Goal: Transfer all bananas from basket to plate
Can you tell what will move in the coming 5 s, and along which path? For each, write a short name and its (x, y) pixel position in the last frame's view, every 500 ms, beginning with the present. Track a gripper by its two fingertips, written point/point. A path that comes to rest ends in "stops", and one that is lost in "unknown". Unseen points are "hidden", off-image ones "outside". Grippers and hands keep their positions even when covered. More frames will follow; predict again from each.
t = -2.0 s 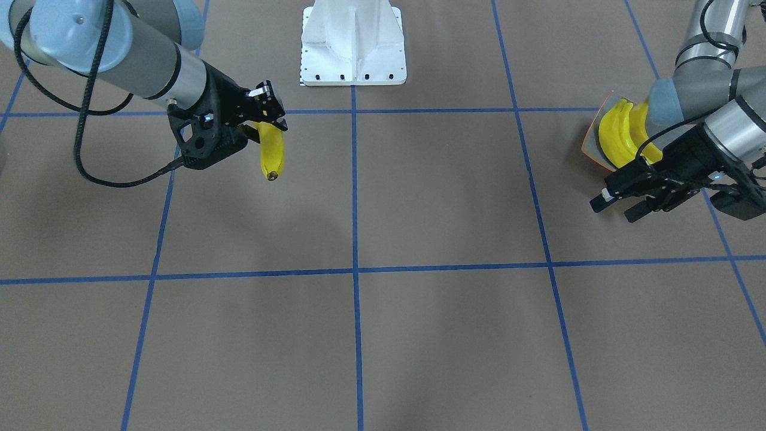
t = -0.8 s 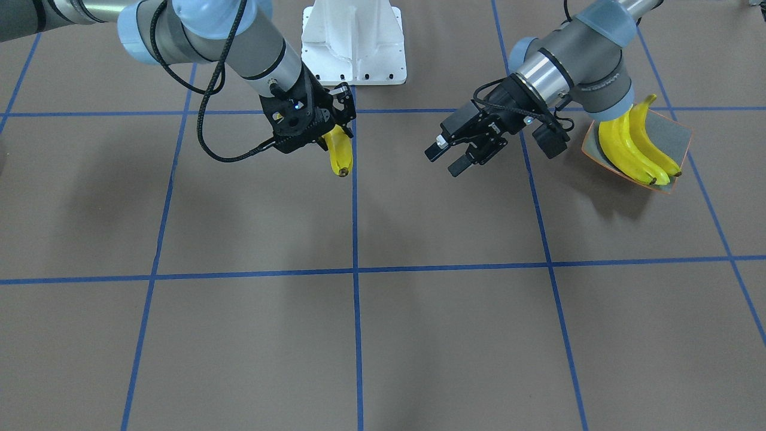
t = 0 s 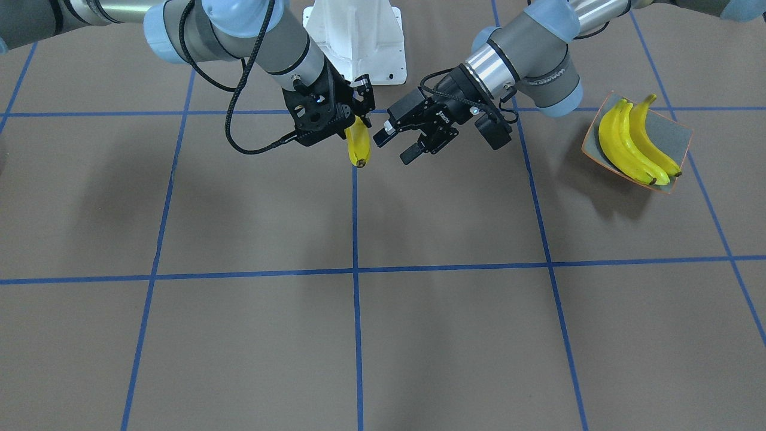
yellow banana: (358, 139) (361, 131) (364, 127) (365, 126) (365, 126) (364, 127) (364, 125) (364, 121) (364, 117) (377, 119) (403, 128)
robot's left gripper: (402, 161)/(377, 144) (392, 155)/(366, 138) (385, 146)/(359, 130) (378, 143)/(353, 127) (372, 142)/(350, 129) (368, 143)/(351, 132) (366, 144)/(351, 135) (365, 136)/(350, 127) (365, 135)/(350, 126) (376, 142)/(361, 133) (393, 159)/(378, 152)
robot's right gripper: (370, 126)/(349, 137) (375, 116)/(354, 128) (376, 115)/(355, 126) (377, 113)/(356, 125) (378, 113)/(357, 124) (377, 112)/(356, 124) (378, 112)/(357, 124) (380, 108)/(352, 123) (386, 99)/(345, 120) (364, 79)/(324, 102) (325, 68)/(284, 92)

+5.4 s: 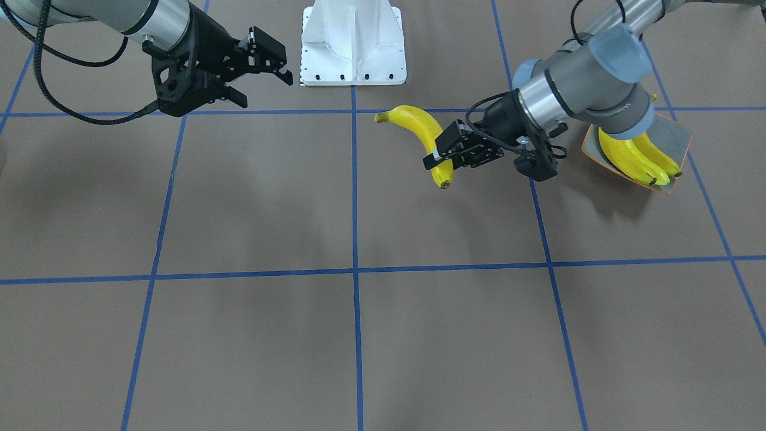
yellow banana: (423, 134) (520, 129) (617, 125) (654, 119) (670, 112) (676, 109) (671, 110) (662, 109) (650, 107) (648, 111) (647, 114)
robot's left gripper: (441, 171)/(426, 165) (546, 173)/(534, 168) (638, 162)/(629, 158) (674, 146)/(668, 141) (685, 143)/(679, 139) (686, 138)/(680, 134) (683, 139)/(677, 134) (669, 141)/(661, 137) (655, 136)/(647, 132) (652, 140)/(644, 135) (651, 146)/(643, 142)
robot's right gripper: (292, 83)/(250, 104) (268, 102)/(226, 118) (263, 112)/(222, 126) (263, 118)/(221, 131) (264, 123)/(222, 136) (266, 126)/(224, 138) (264, 130)/(222, 141) (263, 131)/(221, 143) stops

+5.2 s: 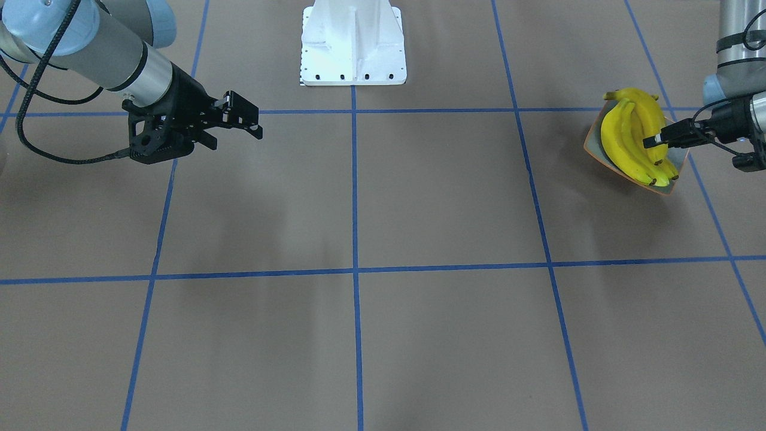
robot's left gripper: (651, 148)/(642, 144) (652, 149)/(643, 146) (654, 148)/(646, 144) (661, 148)/(650, 143) (678, 154)/(664, 145) (741, 168)/(732, 158) outside outside outside outside outside
robot's right gripper: (262, 136)/(220, 147) (263, 137)/(221, 147) (263, 137)/(221, 147) (264, 136)/(222, 146) (264, 137)/(222, 147) (246, 153)/(203, 161) (183, 197)/(135, 200) (75, 218)/(18, 221) outside outside outside

